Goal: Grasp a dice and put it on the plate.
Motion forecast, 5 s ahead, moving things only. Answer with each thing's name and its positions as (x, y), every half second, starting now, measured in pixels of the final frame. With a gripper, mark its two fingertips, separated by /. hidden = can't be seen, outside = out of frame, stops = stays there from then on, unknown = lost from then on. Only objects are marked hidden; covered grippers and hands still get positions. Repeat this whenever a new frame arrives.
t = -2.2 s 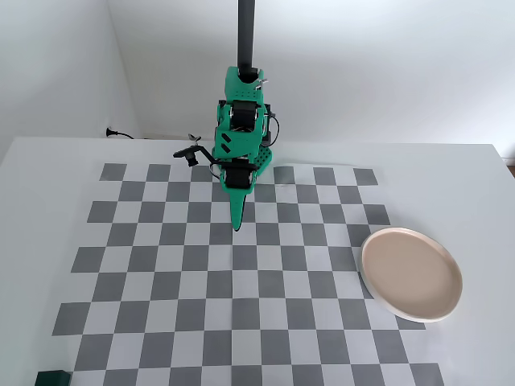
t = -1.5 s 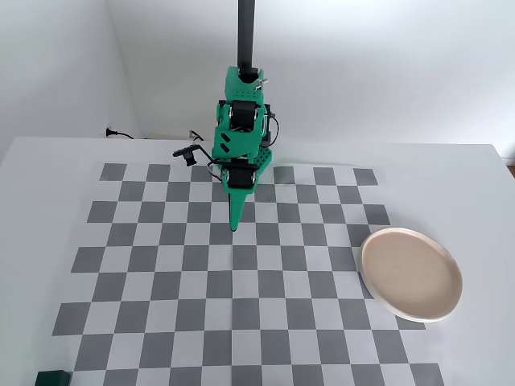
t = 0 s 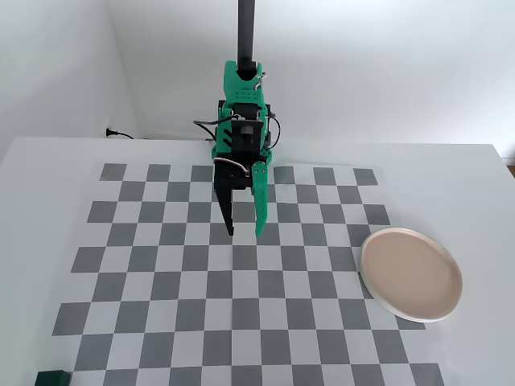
gripper: (233, 238)/(256, 239) (186, 264)/(209, 270) (96, 294)/(117, 309) (64, 317)/(83, 335) (32, 335)/(49, 356) (40, 357)/(63, 379) (48, 381)/outside (31, 384)/outside stops

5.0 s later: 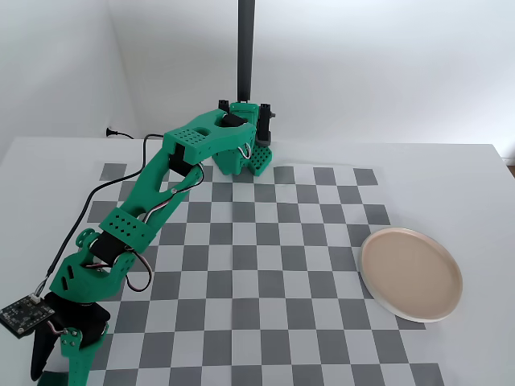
dark green cube: (52, 382) (52, 383) (52, 383) (56, 384) (73, 384) (102, 384) (153, 379) (234, 351) (338, 289) (415, 235) (432, 249)
gripper: outside (39, 384)/outside outside outside outside outside (141, 384)/outside (215, 364)/(240, 366) (322, 303)/(345, 299) (403, 246)/(422, 238) (439, 253)/(453, 243)

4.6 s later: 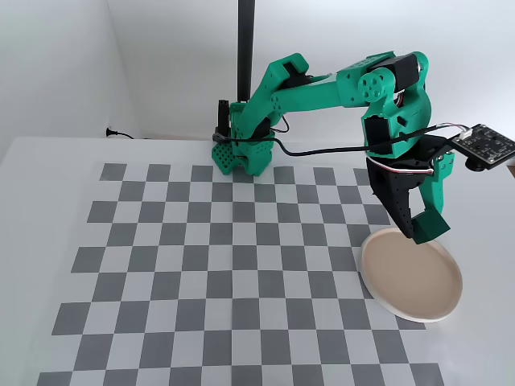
dark green cube: (429, 226) (432, 255) (429, 281) (420, 282) stops
gripper: (413, 239)/(431, 230) (439, 259)/(453, 249) (420, 290)/(430, 280) (409, 290)/(423, 277) (414, 277)/(430, 261) (414, 255)/(436, 239) (381, 209)/(408, 199) (330, 163)/(332, 163) (285, 179)/(285, 179) (263, 214)/(263, 214) (258, 229)/(258, 229)

